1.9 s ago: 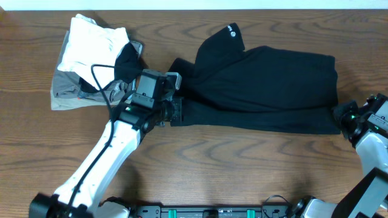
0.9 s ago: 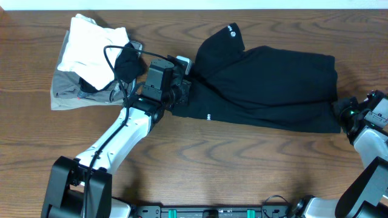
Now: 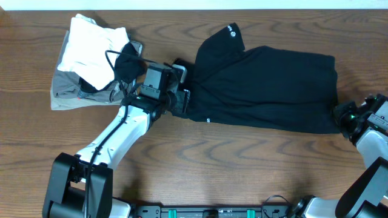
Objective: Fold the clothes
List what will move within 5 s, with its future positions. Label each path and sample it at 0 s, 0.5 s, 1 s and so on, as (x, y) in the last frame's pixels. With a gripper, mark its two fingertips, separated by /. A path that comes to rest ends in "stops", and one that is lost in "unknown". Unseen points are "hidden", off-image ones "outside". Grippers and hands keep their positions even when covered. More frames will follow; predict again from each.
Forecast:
black t-shirt: (255, 88) (255, 88) (255, 88) (255, 88) (255, 88) (254, 88) (254, 88) (253, 90) (252, 96) (251, 102) (251, 102)
robot's left gripper: (176, 94)/(191, 99) (180, 64)/(197, 70) (194, 42)/(210, 49) (198, 44)/(212, 50) (203, 58)/(204, 59) (184, 59)/(202, 65) (176, 93)/(187, 95) (174, 112)/(178, 113) (161, 127)/(162, 127) (170, 66)/(182, 68) (198, 41)/(210, 45)
robot's right gripper: (330, 104)/(334, 111) (304, 84)/(309, 90) (306, 72)/(313, 78) (302, 81)/(310, 87) (307, 83)/(315, 89) (310, 93)/(320, 100) (306, 110)/(311, 114) (312, 122)/(313, 123) (323, 133)/(326, 134) (322, 78)/(334, 85) (316, 76)/(327, 83)

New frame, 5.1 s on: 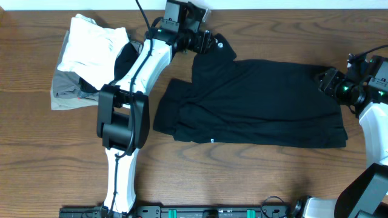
black t-shirt: (251, 102) (251, 102) (251, 102) (251, 102) (249, 101) (250, 104) (250, 104) (250, 104) (250, 105) (252, 108) (249, 113)
robot's left gripper: (201, 34)/(214, 39) (202, 39)/(214, 44) (205, 47)/(214, 51) (208, 50)/(209, 50) (199, 46)/(200, 46) (195, 63)/(196, 63) (197, 63)/(198, 64) (200, 64)/(200, 64) (200, 64)/(200, 64) (191, 79)/(192, 79) (187, 100)/(188, 100)
robot's right gripper: (315, 76)/(327, 84) (312, 81)/(323, 88) (310, 88)/(321, 95) (310, 88)/(321, 95) (313, 82)/(324, 88) (322, 66)/(334, 73) (317, 61)/(328, 67) (314, 62)/(320, 65) (321, 68)/(321, 68) (338, 68)/(338, 68) (333, 88)/(333, 88)

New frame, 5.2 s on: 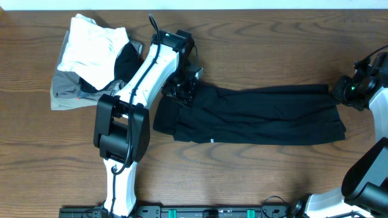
black t-shirt: (249, 115) (249, 115) (249, 115) (249, 115) (249, 115) (249, 116) (249, 116) (248, 116) (256, 114) (282, 109) (271, 111)
robot's left gripper: (189, 106)/(190, 106) (186, 106)/(189, 107) (178, 93)/(189, 95) (188, 93)/(196, 95) (186, 102)/(186, 102) (180, 105)/(187, 106) (177, 104)/(185, 107) (172, 101)/(180, 103) (169, 101)/(177, 102) (148, 88)/(157, 88) (148, 87)/(156, 87)
robot's right gripper: (334, 92)/(334, 92) (337, 101)/(341, 103) (331, 92)/(341, 98) (326, 93)/(336, 99) (325, 93)/(336, 100) (326, 92)/(339, 101) (327, 105)/(343, 114) (321, 109)/(332, 114) (332, 111)/(332, 111) (353, 81)/(354, 81) (286, 96)/(286, 96)

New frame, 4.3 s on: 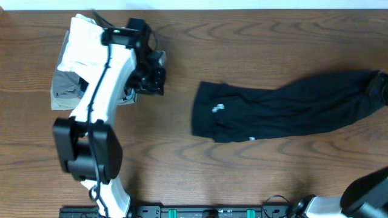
black t-shirt: (286, 108) (275, 111) (263, 113) (262, 113) (262, 113) (263, 114) (263, 114) (263, 114) (264, 114) (249, 111) (233, 107)
robot's left gripper: (154, 93)/(162, 93) (148, 87)/(156, 87) (148, 87)/(156, 87) (147, 85)/(158, 86) (145, 87)/(160, 87) (158, 91)/(174, 92) (187, 105)/(206, 105) (207, 110)/(224, 110) (221, 107)/(234, 107) (233, 112)/(238, 113) (203, 116)/(204, 116)
robot's right gripper: (370, 86)/(370, 86) (304, 86)/(304, 86) (266, 109)/(274, 108) (303, 95)/(311, 98) (276, 112)/(280, 113) (273, 111)/(279, 113) (276, 91)/(287, 93) stops

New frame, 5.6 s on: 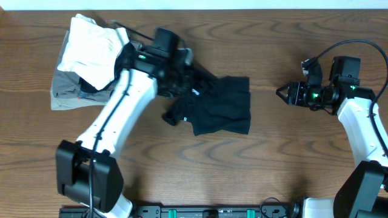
black t-shirt: (214, 102) (222, 105) (229, 103) (235, 101) (234, 100) (233, 99) (233, 99) (232, 99) (229, 97) (132, 25) (94, 48)
robot's left gripper: (192, 90)/(192, 90) (230, 96)/(230, 96) (237, 89)/(240, 89) (243, 86)/(252, 89) (208, 73)/(215, 75) (194, 78)/(200, 79) (204, 90)/(222, 94) (219, 98)/(229, 99) (217, 91)/(218, 91) (123, 24)/(124, 24) (65, 75)/(76, 65)
robot's right gripper: (277, 91)/(286, 93) (277, 91)/(286, 93) (277, 93)/(286, 95) (276, 94)/(286, 96) (251, 86)/(256, 84) (243, 96)/(244, 96) (246, 99)/(249, 99) (246, 99)/(250, 99) (255, 103)/(258, 104) (271, 82)/(277, 82) (270, 87)/(275, 88)

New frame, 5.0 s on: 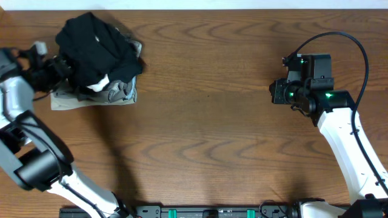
robot's left gripper: (65, 75)/(76, 65) (53, 60)/(75, 50) (131, 65)/(163, 82) (125, 66)/(158, 80) stops
robot's right gripper: (270, 87)/(275, 88) (268, 77)/(277, 78) (264, 62)/(295, 58) (263, 70)/(293, 67) (263, 73)/(292, 71) (264, 74)/(293, 72) (270, 95)/(303, 87) (274, 123)/(308, 112) (268, 125)/(299, 116) (265, 128)/(296, 119) (265, 128)/(296, 119)

